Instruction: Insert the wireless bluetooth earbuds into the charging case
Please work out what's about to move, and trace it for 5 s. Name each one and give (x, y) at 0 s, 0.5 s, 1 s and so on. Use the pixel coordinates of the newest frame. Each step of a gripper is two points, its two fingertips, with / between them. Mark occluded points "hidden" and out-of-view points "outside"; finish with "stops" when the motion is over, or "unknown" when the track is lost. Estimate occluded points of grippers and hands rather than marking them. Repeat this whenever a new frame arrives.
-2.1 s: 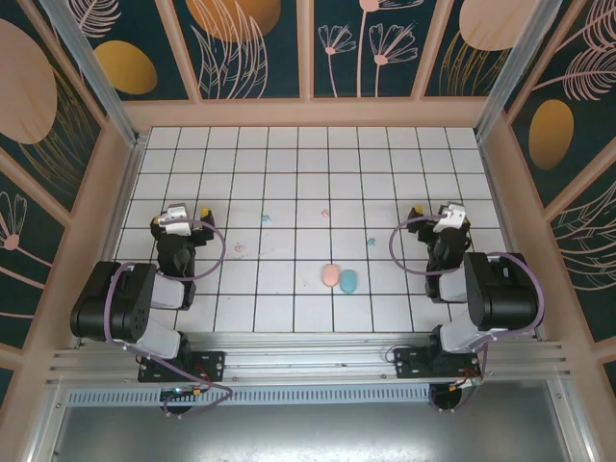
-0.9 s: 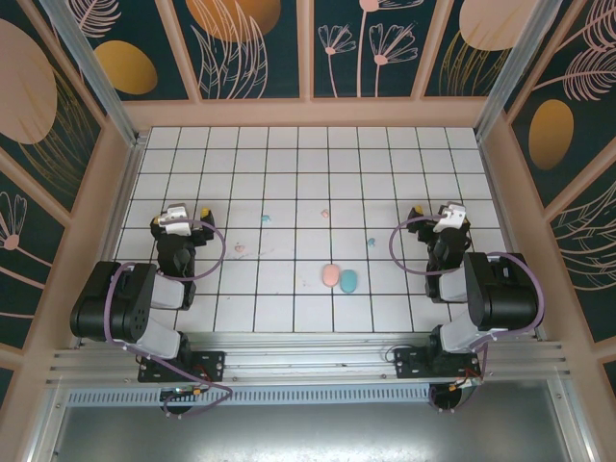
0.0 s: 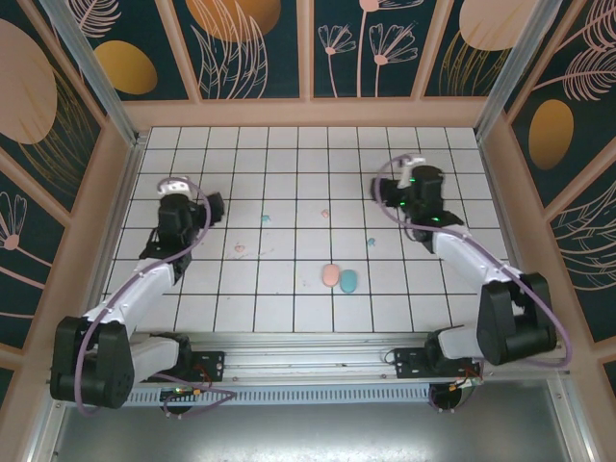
pink charging case: (330, 275) (330, 275) (330, 275) (329, 274) (329, 274) (330, 250) (332, 223) (332, 214) (332, 204) (329, 188) (327, 186)
robot's left gripper: (181, 202)/(213, 195) (283, 256)/(309, 265) (323, 268)/(339, 279) (323, 273)/(339, 284) (316, 274)/(325, 280) (320, 250)/(327, 259) (329, 231)/(336, 241) (329, 225)/(335, 235) (301, 188)/(330, 212) (291, 166)/(321, 189) (297, 181)/(313, 200)
robot's right gripper: (378, 181)/(403, 181) (335, 226)/(354, 226) (334, 230)/(350, 231) (337, 229)/(353, 230) (344, 221)/(359, 225) (339, 218)/(351, 223) (333, 224)/(342, 228) (332, 224)/(336, 227) (332, 208)/(334, 211) (331, 185)/(333, 190) (331, 181)/(332, 187)

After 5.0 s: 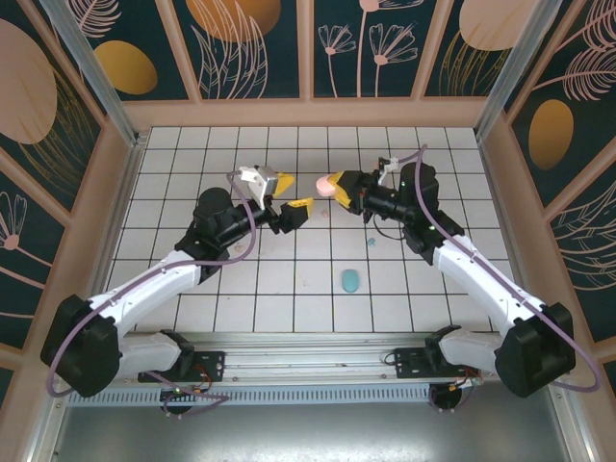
pink charging case: (327, 186) (322, 186) (320, 184) (318, 184) (312, 188) (307, 192) (306, 194) (306, 196) (308, 196) (304, 191) (302, 187)
robot's left gripper: (294, 180)/(312, 200) (315, 187)/(323, 201) (317, 185)/(323, 196) (319, 186)/(322, 191) (309, 188)/(312, 194) (302, 194)/(304, 200) (302, 196)/(305, 202) (303, 200)/(305, 206) (303, 200)/(305, 205) (301, 197)/(303, 203) (297, 192)/(300, 197)
robot's right gripper: (331, 182)/(332, 187) (325, 183)/(325, 189) (325, 181)/(325, 187) (325, 180)/(325, 186) (339, 166)/(349, 174) (325, 194)/(339, 182) (314, 199)/(327, 186) (311, 195)/(324, 182) (312, 208)/(324, 192) (308, 203)/(319, 189) (307, 195)/(319, 185)

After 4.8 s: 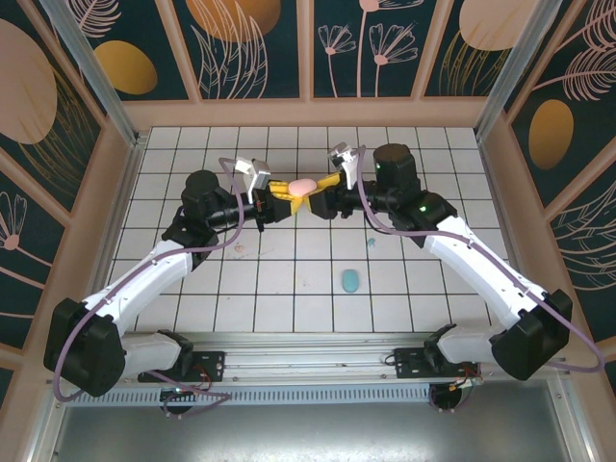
pink charging case: (302, 188) (302, 186) (304, 189) (305, 192) (301, 193) (295, 196) (292, 198) (289, 201) (286, 201) (286, 206) (285, 208)
pink earbud: hidden (325, 213) (325, 213) (325, 213) (325, 213) (325, 213) (325, 213) (325, 213) (318, 218) hidden (304, 231)
robot's left gripper: (298, 193)/(300, 198) (298, 192)/(301, 197) (302, 201)/(305, 207) (301, 204)/(304, 209) (298, 200)/(301, 205) (291, 205)/(294, 210) (288, 207)/(292, 212) (285, 210)/(289, 214) (282, 210)/(287, 214) stops
robot's right gripper: (306, 197)/(318, 186) (306, 195)/(318, 186) (314, 175)/(328, 169) (316, 174)/(329, 168) (330, 171)/(344, 168) (333, 196)/(344, 196) (324, 204)/(335, 206) (318, 212)/(329, 213) (305, 218)/(316, 215) (300, 233)/(305, 229) (315, 240)/(325, 233)

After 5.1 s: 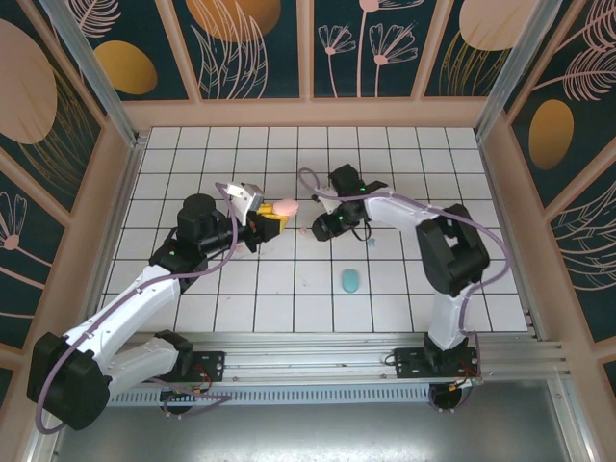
pink earbud: (304, 231) (303, 231) (303, 231) (304, 232) (307, 240) (307, 250) hidden hidden hidden (314, 247) (314, 247)
robot's right gripper: (317, 234)/(328, 228) (316, 242)/(321, 243) (292, 219)/(295, 219) (301, 223)/(303, 223) (307, 234)/(309, 234) (312, 246)/(317, 246) (315, 257)/(319, 258) (318, 214)/(329, 211) (303, 228)/(314, 219) (300, 220)/(311, 211) (298, 218)/(309, 211)

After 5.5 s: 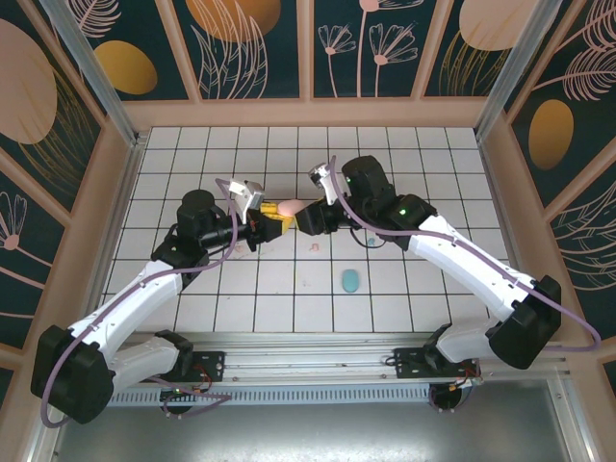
robot's right gripper: (296, 218)/(307, 211) (297, 204)/(309, 199) (306, 197)/(317, 195) (334, 202)/(345, 205) (319, 242)/(326, 246) (316, 247)/(323, 249) (314, 246)/(322, 249) (313, 247)/(318, 248) (326, 237)/(329, 237) (330, 205)/(332, 205) (308, 210)/(309, 209)

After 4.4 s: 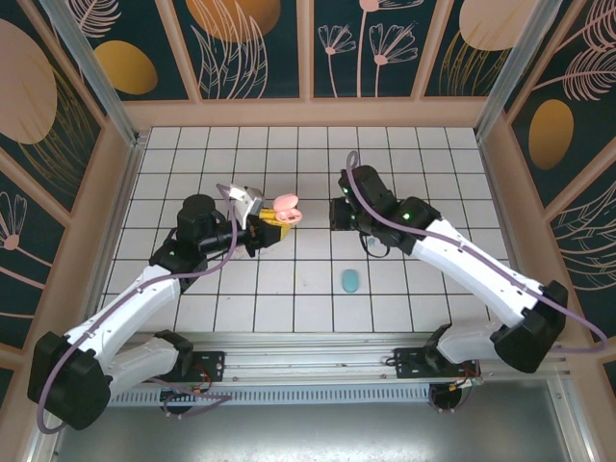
robot's right gripper: (335, 210)/(338, 210) (311, 207)/(312, 207) (304, 205)/(305, 205) (304, 210)/(305, 209) (302, 216)/(305, 214) (298, 216)/(304, 212) (301, 216)/(304, 214) (302, 216)/(303, 214) (305, 217)/(305, 216) (305, 218)/(306, 217) (297, 226)/(303, 218)

